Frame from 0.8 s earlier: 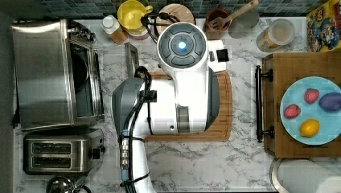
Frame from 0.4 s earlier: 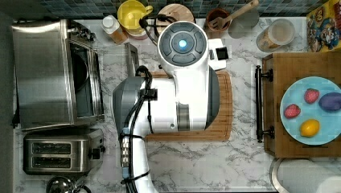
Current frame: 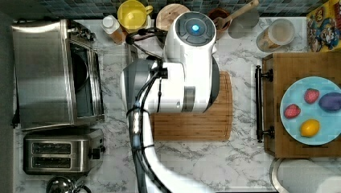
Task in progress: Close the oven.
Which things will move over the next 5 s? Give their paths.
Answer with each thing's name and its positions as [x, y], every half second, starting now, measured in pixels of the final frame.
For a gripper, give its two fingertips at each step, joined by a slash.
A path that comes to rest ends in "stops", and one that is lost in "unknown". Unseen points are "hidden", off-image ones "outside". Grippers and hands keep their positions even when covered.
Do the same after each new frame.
gripper: [175, 78]/[169, 77] [162, 83]/[158, 83] [160, 77]/[157, 77] [158, 65]/[154, 65] [157, 66]/[153, 66] [159, 64]/[155, 64] [151, 69]/[147, 70] [140, 76]/[136, 76] [141, 81]/[137, 81] [140, 82]/[137, 82] [135, 82]/[131, 82]

